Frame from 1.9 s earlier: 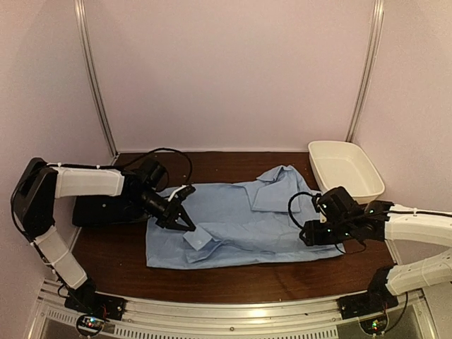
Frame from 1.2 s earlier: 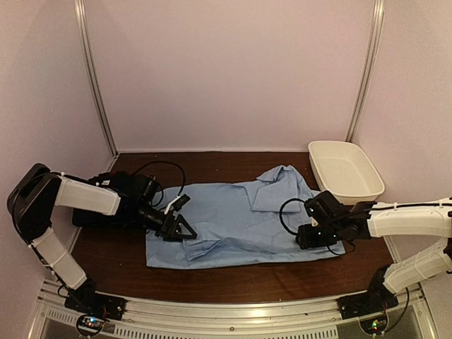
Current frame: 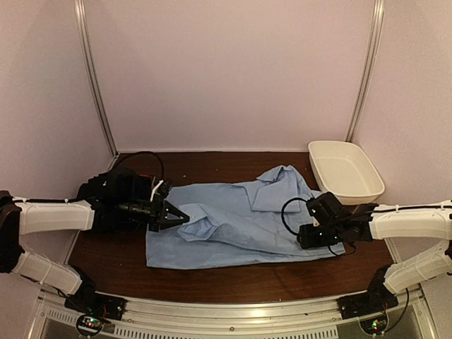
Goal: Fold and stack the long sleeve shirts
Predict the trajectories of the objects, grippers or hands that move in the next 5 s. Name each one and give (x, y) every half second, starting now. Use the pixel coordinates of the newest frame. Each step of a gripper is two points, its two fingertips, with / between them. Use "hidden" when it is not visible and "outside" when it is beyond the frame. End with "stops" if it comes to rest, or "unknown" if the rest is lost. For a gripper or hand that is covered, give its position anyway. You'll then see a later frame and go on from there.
light blue long sleeve shirt: (244, 224) (244, 224) (244, 224) (244, 224) (244, 224) (245, 229) (244, 236) stops
robot's left gripper: (188, 220)/(188, 220) (186, 240)/(187, 239) (175, 238)/(182, 237) (188, 220)/(197, 221) (201, 248)/(209, 252) (200, 256)/(210, 263) (193, 263)/(204, 274) (199, 237)/(219, 256) (200, 211)/(222, 224) (200, 211)/(223, 223) (198, 208)/(221, 219)
robot's right gripper: (298, 238)/(313, 237) (298, 240)/(313, 239) (297, 239)/(312, 237) (289, 236)/(303, 234) (294, 244)/(308, 241) (296, 252)/(312, 249) (303, 260)/(320, 256) (303, 203)/(322, 203) (275, 179)/(291, 180) (269, 185)/(282, 186) (277, 182)/(277, 182)

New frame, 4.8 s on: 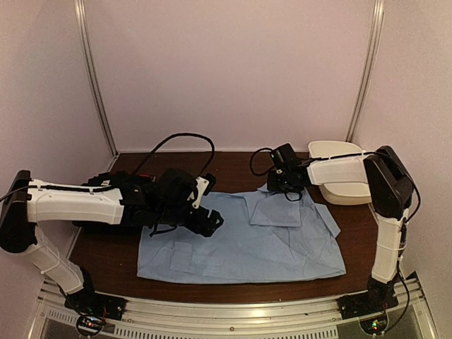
light blue long sleeve shirt: (243, 237) (244, 235) (245, 232) (248, 230) (250, 229) (252, 231) (252, 232) stops
robot's left gripper: (199, 210)/(222, 221) (199, 205)/(221, 216) (202, 199)/(223, 211) (177, 180)/(200, 189) (164, 184)/(184, 196) (168, 180)/(186, 196) (173, 177)/(190, 193) (183, 171)/(201, 177) (182, 195)/(195, 199) (173, 212)/(185, 216) (171, 226)/(184, 230)
robot's right gripper: (275, 184)/(277, 184) (280, 177)/(280, 177) (281, 159)/(281, 159) (336, 139)/(336, 139) (356, 150)/(356, 150) (366, 157)/(366, 157) (368, 163)/(368, 163) (375, 167)/(375, 167) stops

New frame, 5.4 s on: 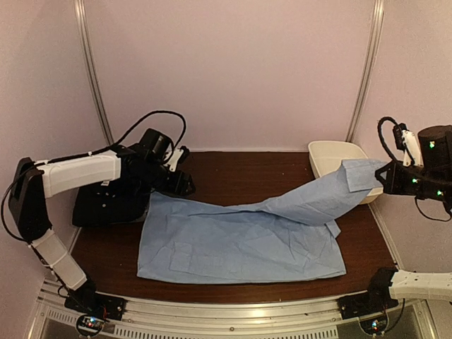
light blue long sleeve shirt: (254, 234) (256, 235) (257, 236) (255, 239) (254, 241) (253, 241) (249, 241) (247, 242) stops
robot's left gripper: (179, 187)/(195, 191) (185, 199)/(197, 201) (182, 220)/(192, 222) (171, 223)/(184, 228) (159, 220)/(176, 225) (151, 224)/(169, 228) (159, 203)/(179, 206) (200, 182)/(214, 197) (236, 190)/(247, 221) (258, 203)/(262, 236) (264, 206)/(267, 231)
robot's right gripper: (376, 173)/(376, 173) (379, 174)/(379, 174) (382, 174)/(382, 174) (366, 187)/(366, 187) (358, 188)/(358, 188) (364, 186)/(364, 186) (347, 187)/(347, 187) (300, 194)/(300, 194) (282, 206)/(282, 206) (277, 207)/(277, 207) (277, 207)/(277, 207)

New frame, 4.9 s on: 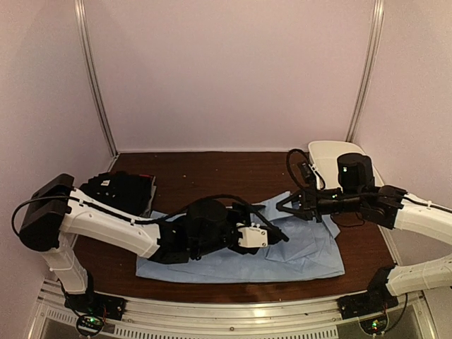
robot's left gripper: (263, 206)/(266, 234) (266, 202)/(268, 215) (265, 209)/(265, 210) (264, 220)/(264, 221) (285, 267)/(284, 269) (300, 284)/(299, 286) (283, 246)/(283, 247) (243, 209)/(243, 210) (215, 205)/(215, 205) (191, 219)/(192, 219) (183, 221)/(184, 221)
robot's right gripper: (277, 207)/(277, 207) (279, 208)/(279, 208) (278, 208)/(284, 214) (309, 188)/(323, 195) (315, 195)/(333, 199) (310, 202)/(328, 205) (307, 203)/(324, 206) (302, 202)/(318, 205) (297, 211)/(311, 214) (289, 217)/(302, 220) (288, 216)/(301, 219)

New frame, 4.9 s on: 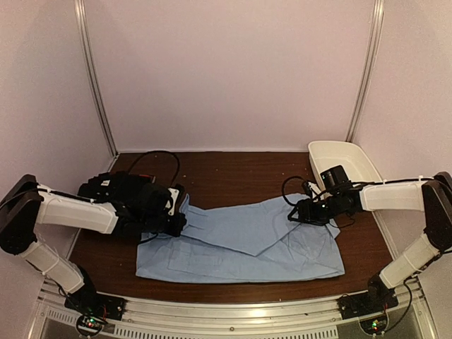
robot's left gripper: (184, 221)/(185, 221) (177, 224)/(178, 224) (167, 230)/(180, 232) (170, 216)/(192, 222) (169, 225)/(191, 234) (185, 239)/(204, 251) (189, 245)/(209, 258) (189, 246)/(209, 259) (186, 243)/(206, 256) (195, 238)/(215, 252) (205, 238)/(224, 253)
robot's right gripper: (288, 217)/(301, 220) (292, 210)/(305, 212) (298, 214)/(312, 215) (301, 231)/(316, 231) (299, 255)/(316, 253) (307, 259)/(325, 257) (306, 261)/(325, 259) (306, 259)/(324, 256) (309, 258)/(327, 257) (313, 270)/(331, 270) (315, 269)/(333, 272)

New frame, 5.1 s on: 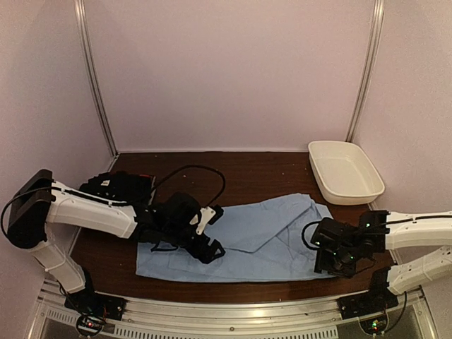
robot's right gripper: (315, 269)/(334, 273) (319, 269)/(337, 274) (321, 269)/(340, 273) (317, 266)/(335, 272) (315, 267)/(325, 269) (315, 267)/(315, 267) (299, 255)/(312, 256) (298, 256)/(311, 255) (301, 260)/(305, 259) (302, 257)/(302, 257) (299, 244)/(299, 244)

